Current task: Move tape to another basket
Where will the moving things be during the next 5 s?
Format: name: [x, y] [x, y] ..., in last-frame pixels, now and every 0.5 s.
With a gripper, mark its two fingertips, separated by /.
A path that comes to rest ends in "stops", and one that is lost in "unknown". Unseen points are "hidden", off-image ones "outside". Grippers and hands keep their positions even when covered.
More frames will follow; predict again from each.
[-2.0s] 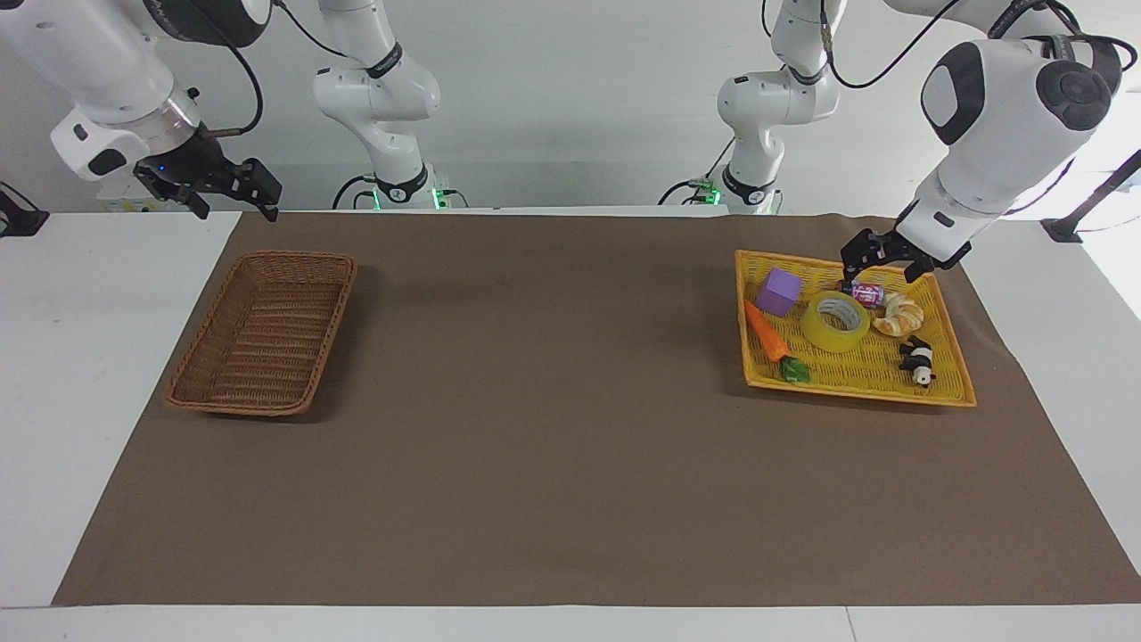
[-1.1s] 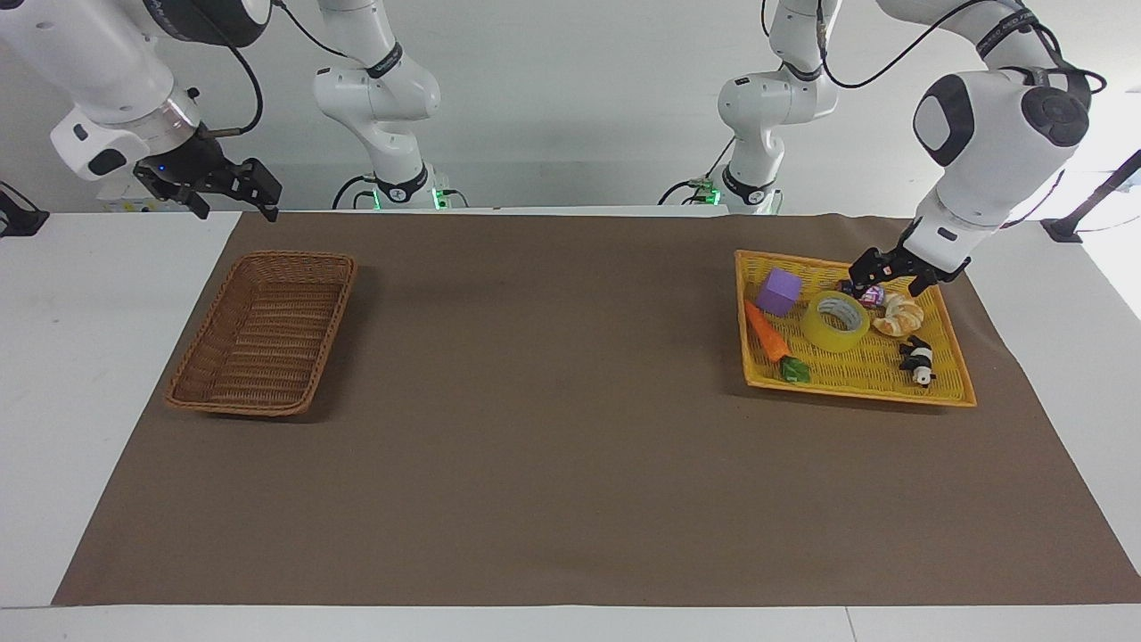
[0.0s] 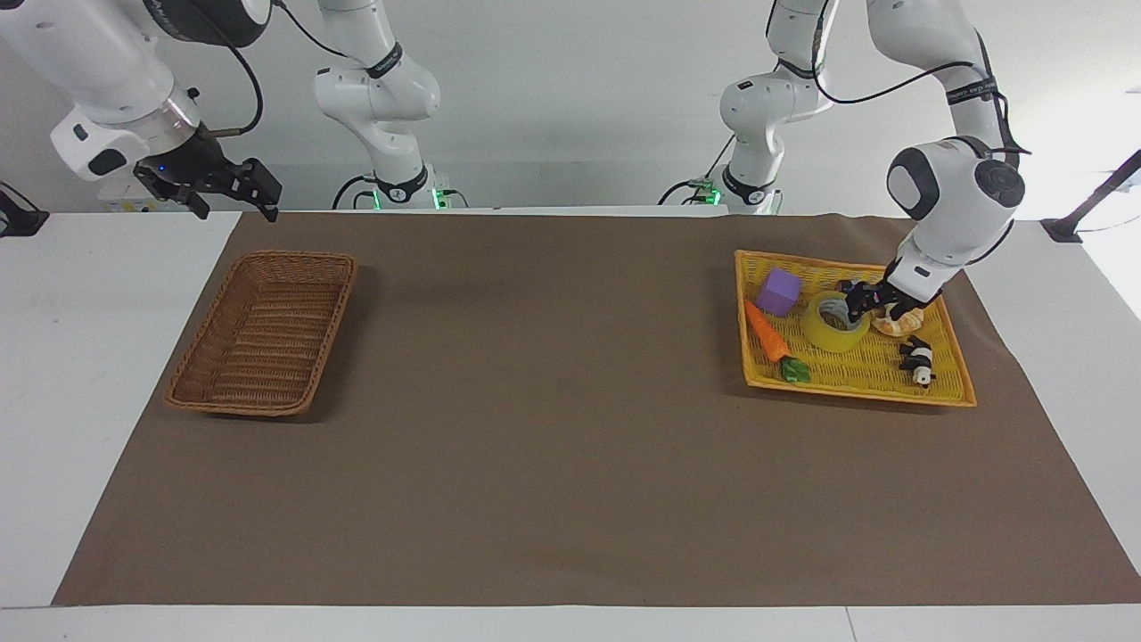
yellow tape roll: [834, 321] [834, 321] [834, 321] [834, 321] [834, 321] [832, 318] [813, 319] [753, 316] [626, 292] [607, 289] [603, 292]
robot's left gripper: [855, 320]/[895, 317] [852, 320]/[883, 318] [846, 320]/[875, 319] [845, 321]/[872, 320] [843, 322]/[869, 320] [838, 323]/[860, 322] [853, 321]/[863, 320] [759, 324]/[768, 321] [632, 293]/[642, 291] [622, 295]/[632, 293] [614, 295]/[623, 292]
robot's right gripper: [208, 213]/[272, 216] [208, 213]/[272, 216] [208, 213]/[272, 216] [208, 213]/[272, 216] [208, 213]/[272, 216] [208, 213]/[272, 216] [208, 213]/[272, 216] [208, 213]/[272, 216] [208, 213]/[271, 216] [228, 228]/[287, 222] [387, 268]/[421, 238]

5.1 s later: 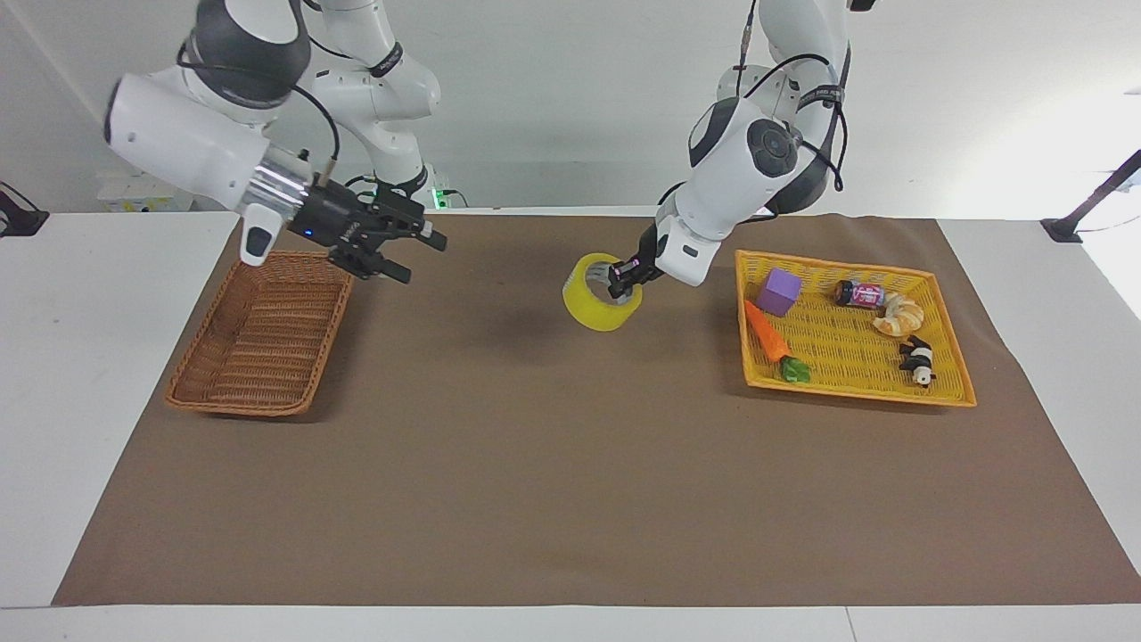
yellow tape roll: [603, 292] [601, 292] [601, 292] [601, 292] [601, 292] [600, 292] [512, 302] [386, 306] [285, 303] [282, 307] [280, 311]
robot's left gripper: [614, 295]/[623, 292] [611, 295]/[620, 291] [611, 295]/[620, 292] [611, 295]/[620, 292] [611, 296]/[620, 292] [609, 289]/[634, 281] [743, 300]/[785, 288] [872, 309]/[920, 302] [893, 302]/[940, 294] [869, 280]/[923, 273] [875, 274]/[932, 268]
robot's right gripper: [415, 278]/[448, 247] [535, 310]/[566, 285] [555, 302]/[585, 279] [563, 296]/[594, 272] [572, 294]/[590, 280] [572, 294]/[590, 280] [516, 304]/[532, 288] [323, 303]/[335, 288] [266, 306]/[274, 291] [259, 308]/[269, 293] [258, 313]/[269, 298]

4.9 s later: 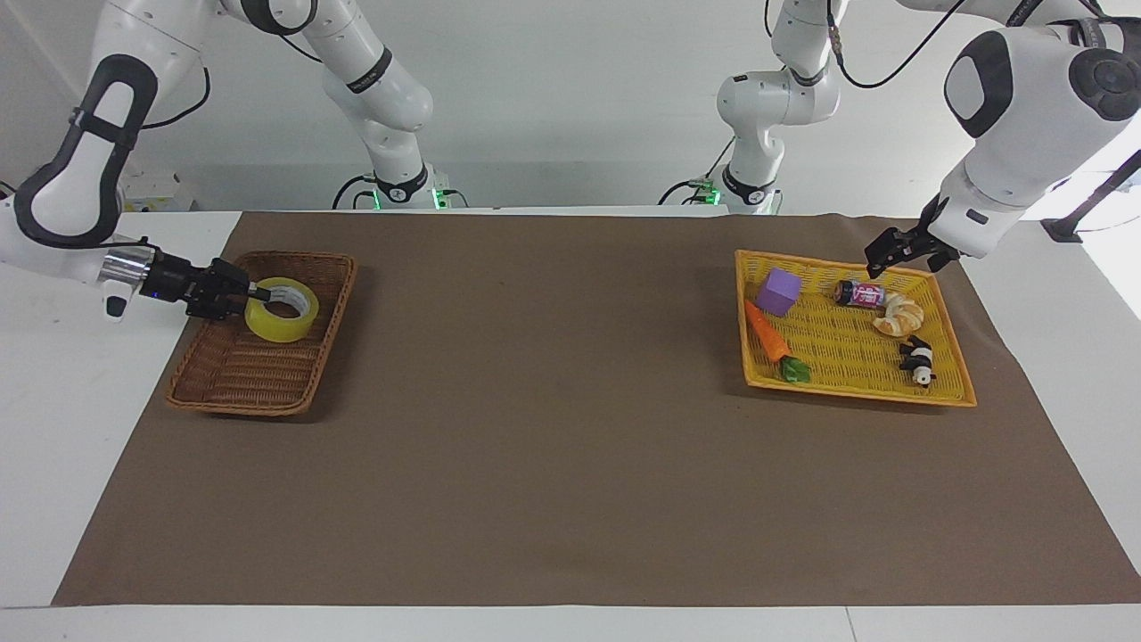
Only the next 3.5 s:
yellow tape roll: [280, 310] [277, 318] [266, 328] stops
robot's right gripper: [258, 312]/[269, 297] [252, 319]/[269, 297] [211, 325]/[247, 294] [189, 290]/[249, 268] [177, 229]/[243, 226] [206, 240]/[273, 242] [188, 223]/[254, 227] [186, 228]/[250, 234]

